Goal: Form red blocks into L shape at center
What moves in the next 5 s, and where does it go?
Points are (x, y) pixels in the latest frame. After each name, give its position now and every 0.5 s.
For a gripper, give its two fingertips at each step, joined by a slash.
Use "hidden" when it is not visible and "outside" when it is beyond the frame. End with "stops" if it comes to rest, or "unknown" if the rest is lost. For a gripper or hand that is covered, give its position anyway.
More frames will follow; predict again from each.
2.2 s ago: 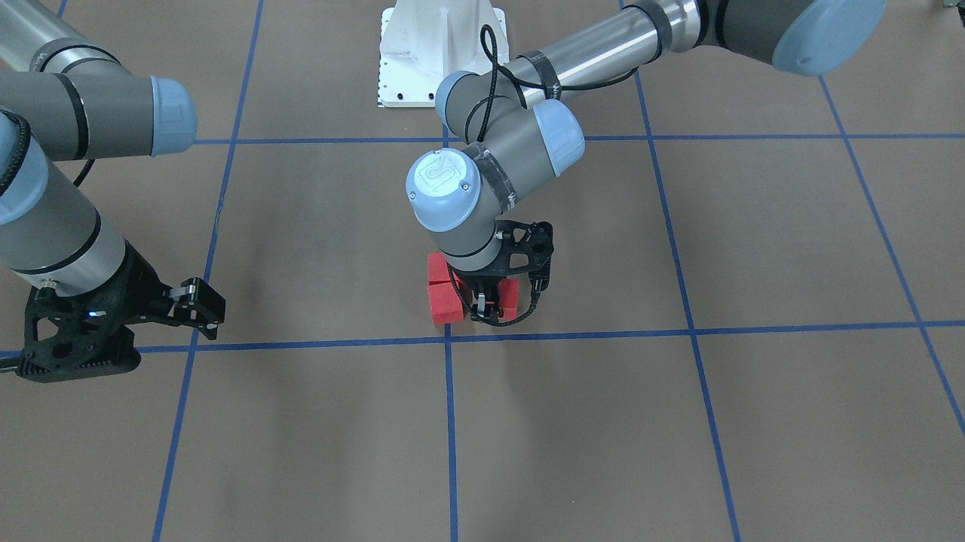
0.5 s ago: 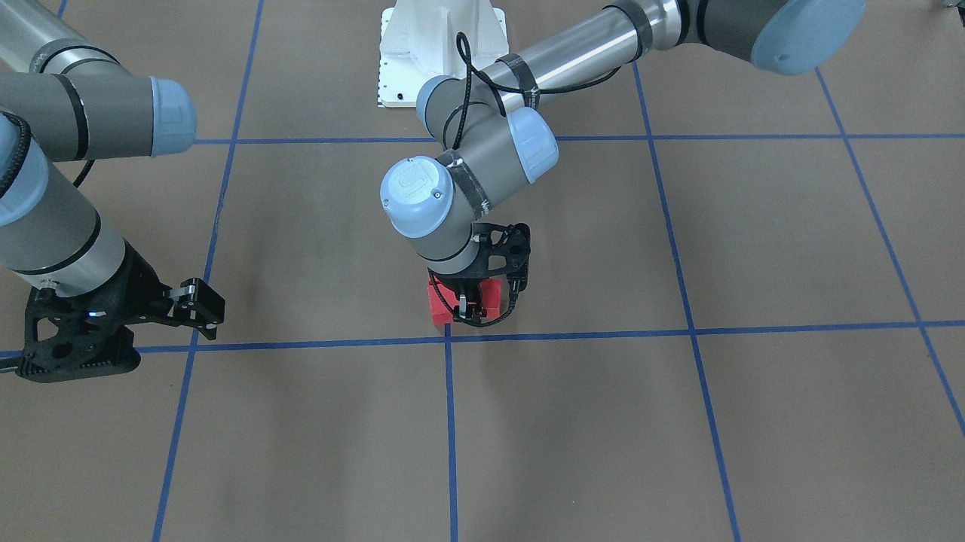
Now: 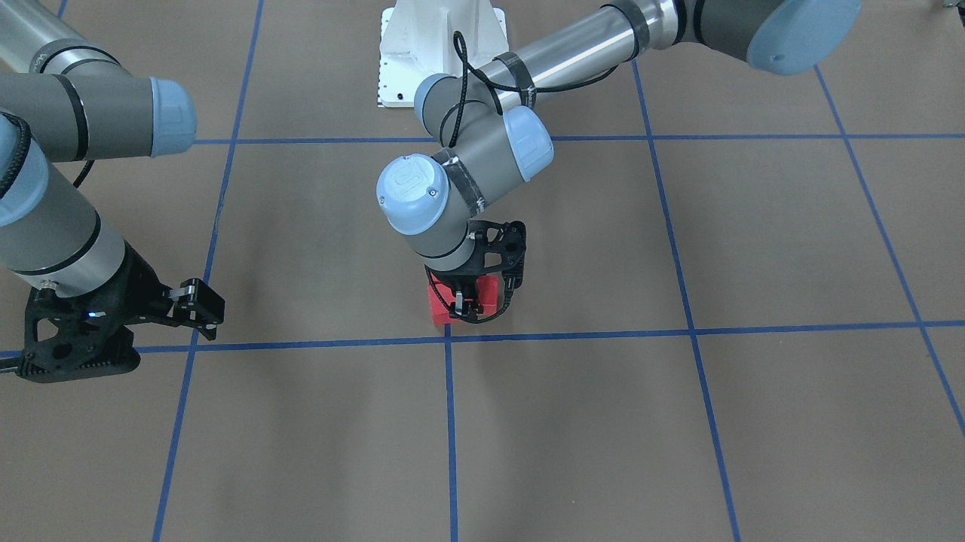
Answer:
robot's left gripper: (481, 282)/(478, 311) (481, 282)/(477, 311) (480, 282)/(477, 311) (480, 282)/(477, 311) (480, 280)/(476, 311) (479, 277)/(475, 311) (479, 263)/(472, 313) (488, 259)/(481, 310) (516, 260)/(506, 313) (524, 257)/(514, 298) (518, 274)/(517, 277)

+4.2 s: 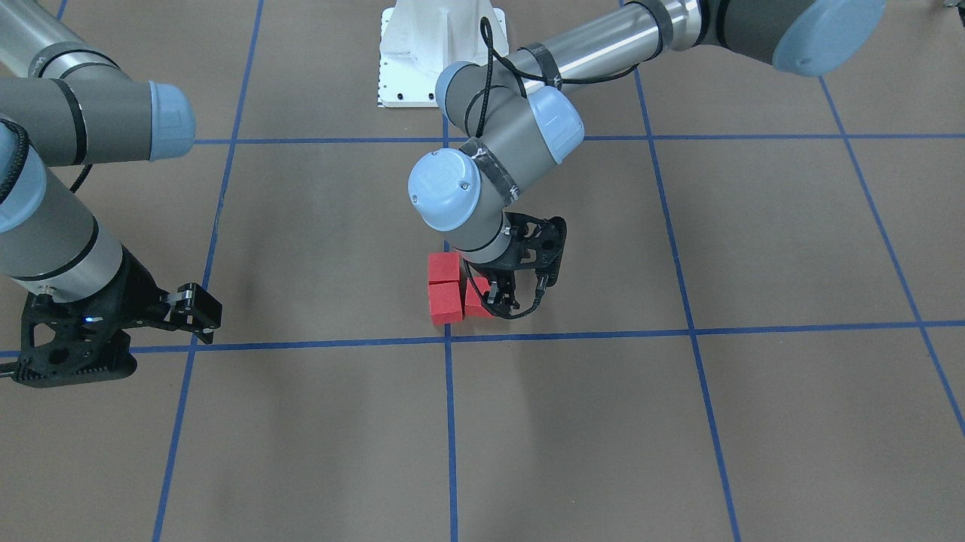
robot's left gripper: (524, 258)/(512, 309) (521, 264)/(516, 288) (515, 274)/(515, 275) (514, 276)/(514, 276) (508, 281)/(508, 281) (507, 284)/(507, 284) (505, 285)/(505, 286) (504, 284)/(504, 285) (503, 283)/(503, 283) (512, 276)/(512, 276) (534, 254)/(534, 254)
robot's right gripper: (208, 339)/(130, 348) (206, 339)/(128, 348) (202, 341)/(124, 350) (201, 341)/(123, 350) (200, 341)/(122, 350) (201, 341)/(122, 350) (200, 342)/(122, 351) (199, 342)/(120, 351) (198, 343)/(119, 351) (198, 343)/(119, 352) (187, 346)/(107, 355)

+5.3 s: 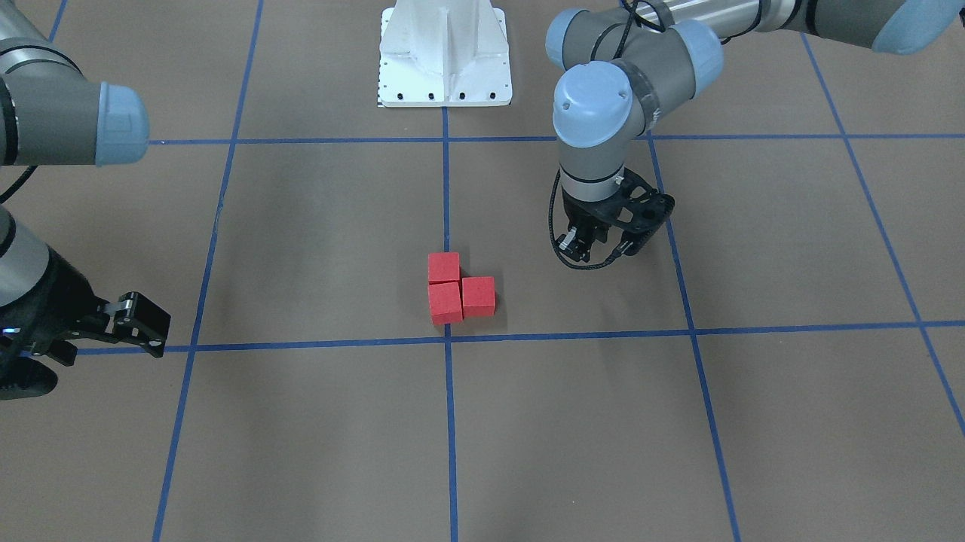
robot's left gripper: (587, 244)/(580, 253) (723, 245)/(667, 266) (888, 249)/(817, 254) outside/(958, 221) outside outside stops
robot's right gripper: (160, 350)/(77, 359) (43, 345)/outside outside outside outside outside outside outside stops

